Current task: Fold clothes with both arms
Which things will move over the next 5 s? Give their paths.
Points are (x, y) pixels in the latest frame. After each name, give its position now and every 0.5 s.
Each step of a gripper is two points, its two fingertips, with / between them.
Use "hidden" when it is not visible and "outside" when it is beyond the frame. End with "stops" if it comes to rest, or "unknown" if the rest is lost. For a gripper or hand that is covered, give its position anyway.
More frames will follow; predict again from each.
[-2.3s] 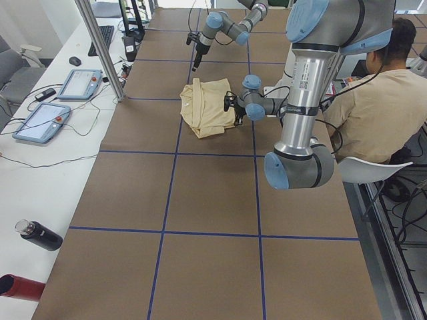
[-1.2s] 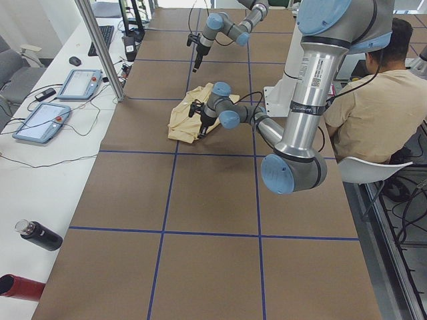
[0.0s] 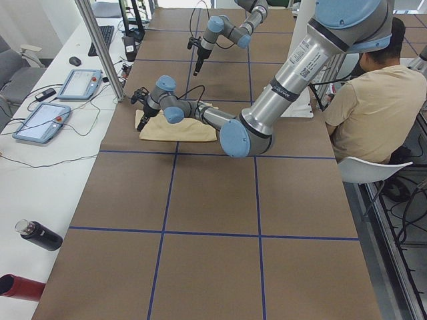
pale yellow shirt: (177, 123) (177, 123) (177, 123) (177, 123) (177, 123) (181, 120) (189, 112) (197, 105) (199, 104) stops
robot's left gripper: (139, 130)/(144, 123) (150, 132)/(157, 120) (152, 133)/(159, 121) stops
robot's right gripper: (194, 76)/(197, 68) (190, 91)/(195, 84) (194, 100)/(197, 95) (196, 102)/(198, 98) (198, 103)/(200, 99) (198, 102)/(199, 101) (200, 99)/(200, 99) (211, 82)/(211, 82) (217, 80)/(217, 80) (220, 82)/(220, 82) (213, 83)/(214, 77)

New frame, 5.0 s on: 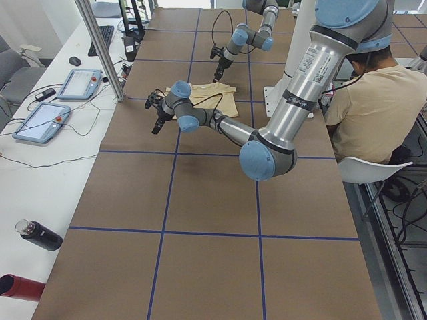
robot's right gripper: (212, 83)/(214, 77) (205, 97)/(207, 87) (206, 99)/(208, 87) (205, 96)/(206, 84) (203, 91)/(202, 79) (203, 80)/(202, 67) (203, 81)/(202, 69) (201, 94)/(202, 82) (202, 97)/(203, 85) (203, 96)/(203, 83) (204, 93)/(204, 80)

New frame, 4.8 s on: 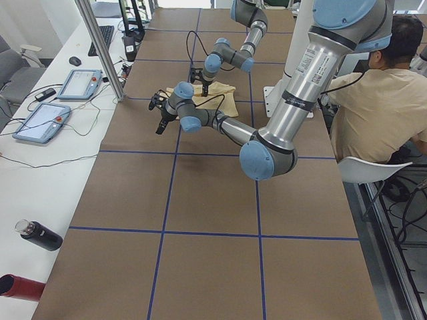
robot's right gripper: (204, 94)/(204, 81) (205, 90)/(204, 77) (208, 80)/(206, 67) (207, 77)/(205, 64) (195, 89)/(195, 77) (183, 90)/(183, 79) (182, 91)/(182, 79) (182, 91)/(183, 79) (184, 89)/(184, 77) (184, 79)/(184, 67) (185, 73)/(184, 61)

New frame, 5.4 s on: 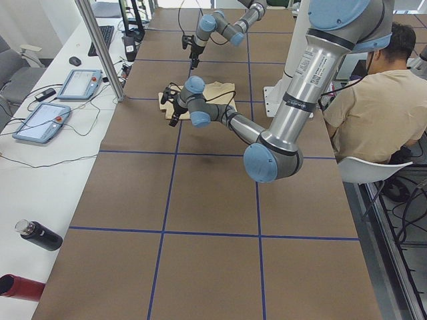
robot's left gripper: (171, 125)/(176, 111) (207, 109)/(211, 95) (227, 112)/(228, 98) (230, 118)/(230, 107) (233, 116)/(233, 110) (235, 116)/(235, 111) (236, 116)/(236, 112) (236, 114)/(236, 114) stops
robot's right gripper: (192, 69)/(190, 59) (204, 68)/(203, 59) (215, 67)/(214, 59) (217, 68)/(216, 60) (217, 68)/(216, 60) (217, 68)/(217, 61) (218, 68)/(217, 61) (221, 71)/(220, 64) (226, 81)/(228, 74) (225, 87)/(227, 81) (223, 89)/(224, 83)

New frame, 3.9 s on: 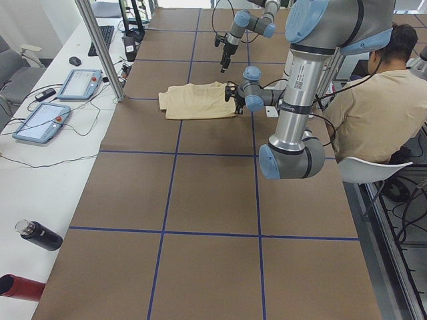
pale yellow shirt: (200, 101) (200, 101) (200, 101) (200, 101) (200, 101) (200, 101) (200, 101) (203, 100) (209, 96) (215, 93) (219, 93)
robot's left gripper: (236, 113)/(236, 113) (236, 113)/(236, 113) (236, 112)/(236, 112) (236, 112)/(236, 112) (236, 112)/(236, 112) (236, 112)/(236, 112) (236, 112)/(236, 112) (236, 112)/(236, 112) (237, 106)/(237, 106) (246, 88)/(246, 88) (246, 88)/(246, 88)
robot's right gripper: (226, 80)/(228, 73) (225, 87)/(227, 81) (223, 89)/(225, 83) (222, 89)/(223, 83) (222, 89)/(223, 83) (222, 89)/(223, 84) (222, 89)/(223, 85) (222, 87)/(222, 87) (223, 83)/(223, 82) (246, 66)/(246, 66) (242, 65)/(242, 65)

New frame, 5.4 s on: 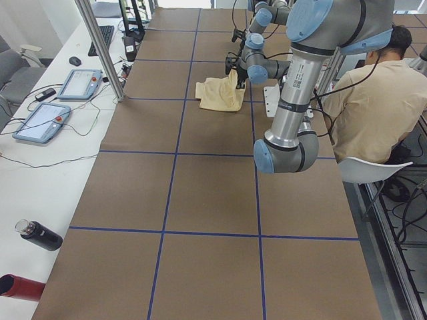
pale yellow shirt: (222, 92) (219, 93) (216, 94) (214, 95) stops
robot's left gripper: (234, 88)/(234, 88) (218, 88)/(218, 88) (207, 94)/(207, 94) (201, 100)/(201, 100) (191, 105)/(194, 96) (187, 109)/(193, 98) stops
robot's right gripper: (232, 66)/(232, 66) (221, 70)/(221, 70) (213, 71)/(213, 71) (207, 72)/(207, 70) (203, 74)/(205, 66) (214, 83)/(215, 74) (219, 90)/(219, 83) (213, 92)/(214, 87) (192, 87)/(192, 81) (178, 86)/(179, 78) (181, 73)/(182, 64)

